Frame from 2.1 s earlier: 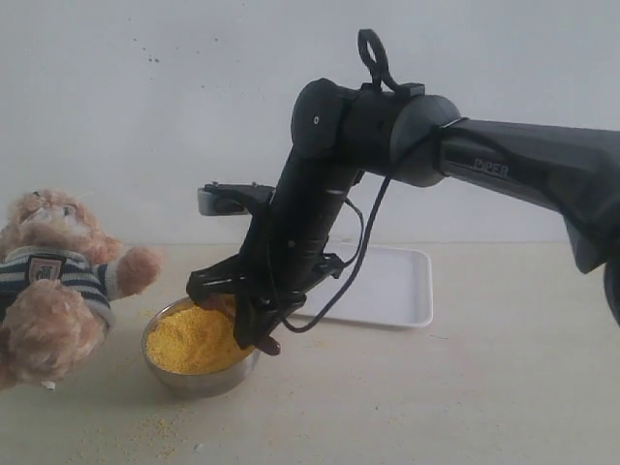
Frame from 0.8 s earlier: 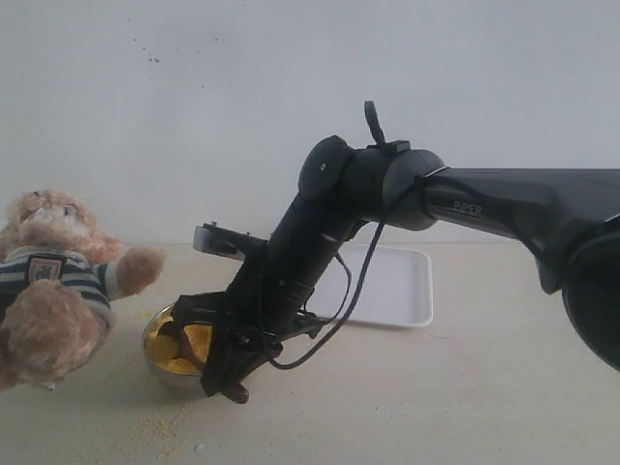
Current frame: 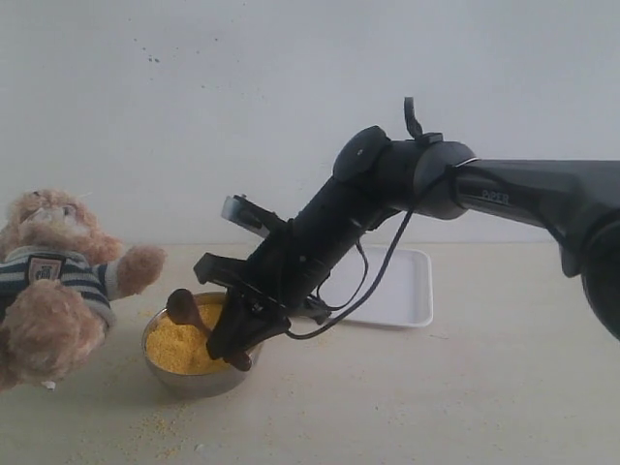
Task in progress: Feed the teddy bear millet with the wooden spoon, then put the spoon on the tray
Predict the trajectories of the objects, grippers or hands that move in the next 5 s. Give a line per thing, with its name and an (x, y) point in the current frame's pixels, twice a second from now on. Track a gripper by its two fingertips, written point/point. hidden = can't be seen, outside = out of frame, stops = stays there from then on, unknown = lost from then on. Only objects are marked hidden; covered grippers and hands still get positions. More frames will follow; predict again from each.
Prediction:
wooden spoon: (206, 328) (225, 332) (208, 356) (204, 348) (199, 341) (207, 315) (213, 298) (208, 277) (153, 277) (97, 299) (96, 328)
teddy bear in striped shirt: (56, 289) (56, 289) (56, 289) (57, 290) (57, 290) (56, 290) (49, 302) (49, 334) (51, 357) (50, 368) (49, 369)
robot's left gripper: (46, 322)/(53, 305) (46, 322)/(53, 305) (46, 321)/(53, 305) (46, 321)/(53, 305) (46, 322)/(53, 306) (46, 322)/(53, 306) (16, 323)/(23, 305) (31, 383)/(39, 364) (39, 401)/(46, 380) stops
robot's right gripper: (209, 353)/(217, 354) (227, 356)/(234, 358) (209, 382)/(217, 383) (196, 391)/(204, 393) (189, 376)/(197, 379) (195, 334)/(202, 339) (212, 319)/(218, 324) (206, 309)/(211, 314) (165, 286)/(171, 291) (90, 328)/(97, 332) (89, 347)/(97, 349)

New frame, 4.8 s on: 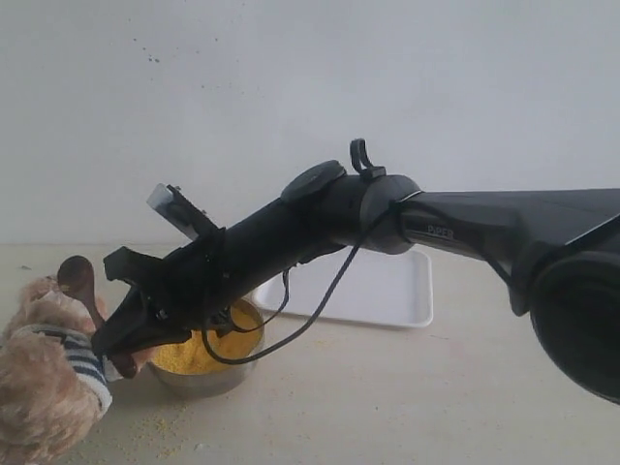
wooden spoon: (96, 314) (96, 350) (89, 342) (127, 314) (233, 222) (318, 231) (359, 248) (342, 238) (356, 259) (349, 272) (343, 283)
teddy bear in striped shirt: (49, 369) (48, 369) (48, 369) (50, 369) (52, 363) (47, 334) (44, 316) (45, 322) stops
robot's left gripper: (40, 404)/(47, 382) (40, 406)/(47, 385) (40, 407)/(47, 386) (40, 406)/(47, 385) (39, 402)/(46, 381) (30, 372)/(37, 352) (24, 350)/(31, 330) (26, 357)/(33, 337) stops
robot's right gripper: (92, 347)/(99, 350) (94, 390)/(103, 389) (100, 391)/(108, 387) (146, 359)/(154, 354) (239, 262)/(247, 259) (366, 281)/(373, 279) (359, 245)/(367, 244) (344, 272)/(350, 270) (356, 290)/(362, 289) (351, 294)/(372, 288) (360, 262)/(382, 256)

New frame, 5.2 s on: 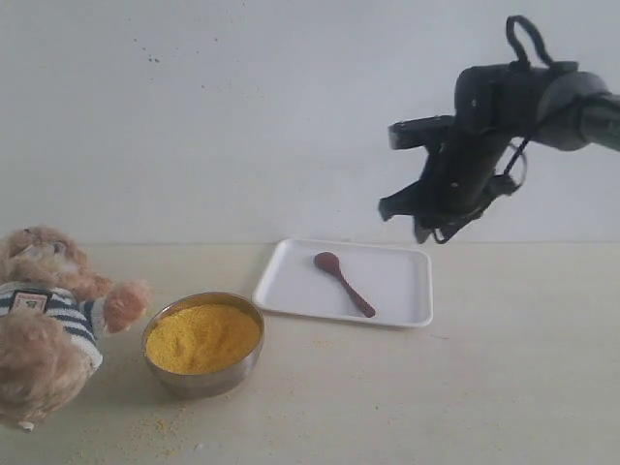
teddy bear in striped shirt: (46, 325) (46, 327) (46, 327) (46, 327) (46, 327) (47, 328) (47, 329) (47, 330) (62, 377) (63, 386) (62, 387)
robot's left gripper: (27, 360)/(35, 342) (28, 363)/(35, 344) (28, 363)/(35, 345) (28, 363)/(35, 345) (28, 363)/(35, 345) (28, 361)/(35, 342) (28, 362)/(35, 344) (28, 365)/(36, 347) (42, 411)/(56, 396) (25, 431)/(70, 382) outside/(7, 341)
robot's right gripper: (423, 238)/(449, 232) (582, 199)/(583, 199) outside outside outside stops

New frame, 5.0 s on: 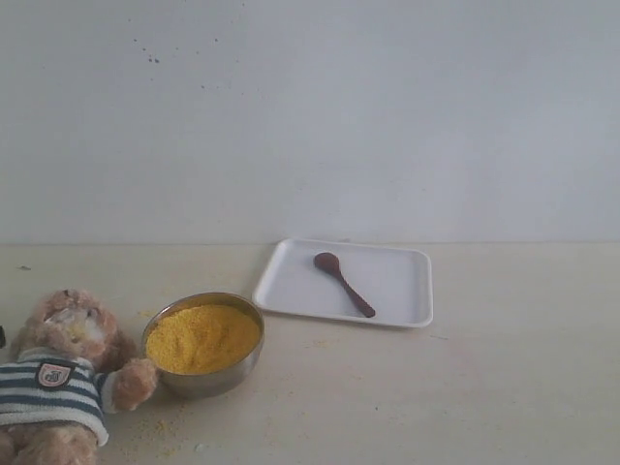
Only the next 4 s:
robot's left gripper: outside/(7, 341) outside outside stops

